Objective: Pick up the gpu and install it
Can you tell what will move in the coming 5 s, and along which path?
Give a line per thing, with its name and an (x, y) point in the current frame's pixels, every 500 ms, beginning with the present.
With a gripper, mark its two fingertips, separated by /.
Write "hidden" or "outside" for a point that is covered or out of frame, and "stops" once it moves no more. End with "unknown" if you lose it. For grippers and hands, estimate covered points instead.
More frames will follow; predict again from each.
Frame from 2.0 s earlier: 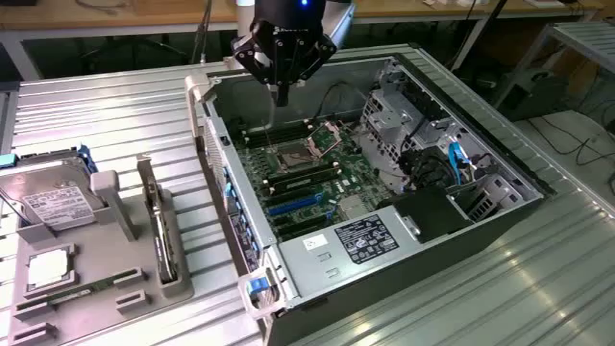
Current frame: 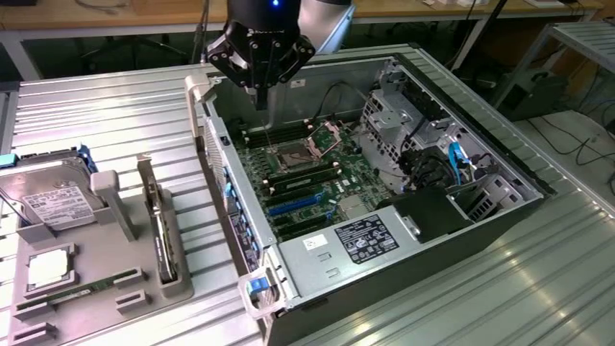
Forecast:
gripper: (260, 106)/(259, 106) (256, 106)/(256, 106) (252, 107)/(251, 107) (248, 108)/(247, 108) (244, 108)/(243, 108) (239, 109)/(239, 109) (235, 110)/(235, 110) (229, 111)/(229, 111) (224, 112)/(224, 112) (219, 113)/(219, 113) (215, 113)/(215, 113)

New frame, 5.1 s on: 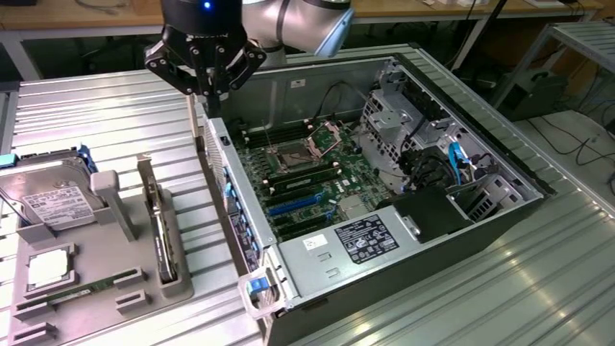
gripper: (214, 113)/(214, 114) (209, 114)/(209, 114) (204, 115)/(204, 115) (198, 116)/(198, 116) (192, 117)/(192, 118) (186, 119)/(186, 119) (179, 122)/(179, 122) (174, 125)/(173, 125) (167, 131)/(166, 131) (163, 137)/(162, 137) (159, 142)/(159, 142)

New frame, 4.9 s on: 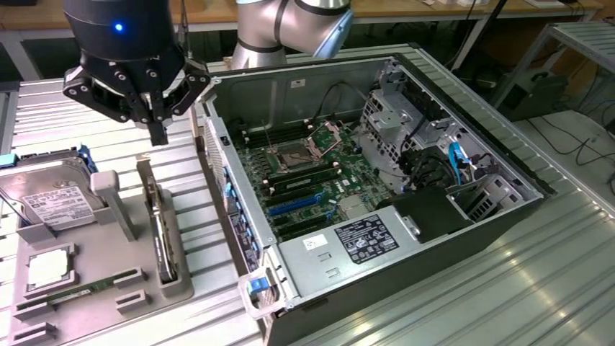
gripper: (160, 141)/(159, 141) (157, 143)/(156, 143) (153, 145)/(152, 146) (148, 148)/(148, 149) (144, 152)/(143, 152) (138, 155)/(137, 155) (129, 157)/(129, 157) (123, 159)/(122, 159) stops

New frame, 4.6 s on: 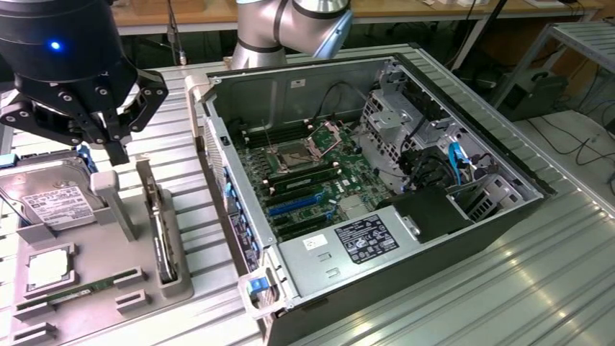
gripper: (121, 159)/(120, 159) (121, 159)/(119, 159) (136, 155)/(103, 163) (141, 152)/(96, 164) (141, 153)/(96, 164) (143, 156)/(98, 167) (143, 157)/(98, 169) (144, 160)/(100, 172) (147, 165)/(104, 177) (151, 170)/(109, 181) (155, 175)/(114, 186)

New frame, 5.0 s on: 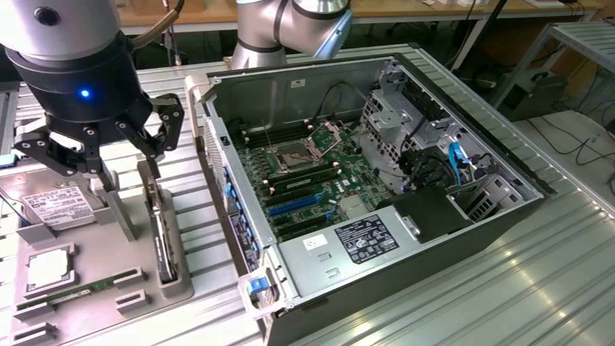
gripper: (155, 175)/(114, 186) (159, 179)/(119, 190) (160, 181)/(121, 193) (162, 187)/(123, 198) (163, 189)/(124, 200) (164, 192)/(125, 203) (164, 194)/(126, 205) (165, 196)/(127, 207) (165, 197)/(127, 208) stops

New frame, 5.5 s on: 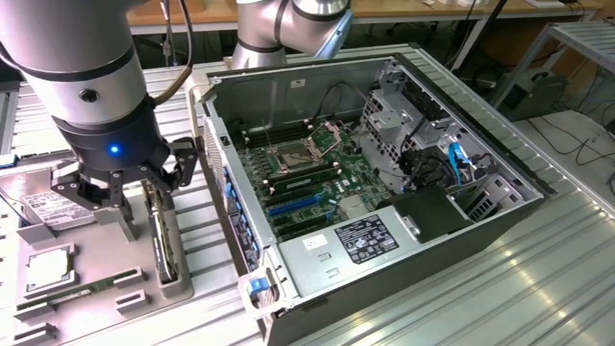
gripper: (169, 205)/(132, 215) (170, 207)/(133, 217) (170, 208)/(133, 218) (170, 208)/(133, 218) (170, 208)/(133, 219) (170, 210)/(133, 220) (171, 212)/(134, 222) (172, 215)/(136, 225) (172, 218)/(137, 228) stops

